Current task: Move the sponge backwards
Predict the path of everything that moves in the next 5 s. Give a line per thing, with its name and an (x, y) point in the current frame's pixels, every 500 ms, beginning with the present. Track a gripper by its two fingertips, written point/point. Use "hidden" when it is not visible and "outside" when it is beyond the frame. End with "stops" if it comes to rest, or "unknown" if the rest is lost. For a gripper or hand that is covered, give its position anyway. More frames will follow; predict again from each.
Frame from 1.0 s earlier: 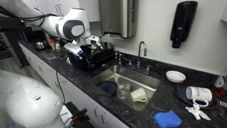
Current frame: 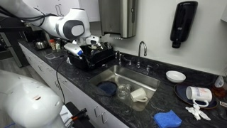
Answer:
gripper: (93, 67)/(86, 63) (93, 67)/(86, 63) (99, 69)/(93, 64) (107, 73)/(101, 68) (113, 77)/(107, 72) (125, 83)/(119, 77) (139, 93)/(134, 85) (146, 110)/(144, 99) (159, 119)/(157, 105) (161, 120)/(159, 109) (163, 116)/(162, 112)

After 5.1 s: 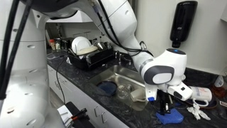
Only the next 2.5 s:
blue sponge: (170, 116) (166, 103) (165, 92) (167, 90) (169, 90) (170, 90)
gripper: (163, 115)/(162, 112) (160, 101)/(160, 101) (159, 88)/(159, 87) (160, 87)/(160, 86) (165, 88)/(164, 85) (156, 85)/(154, 77)

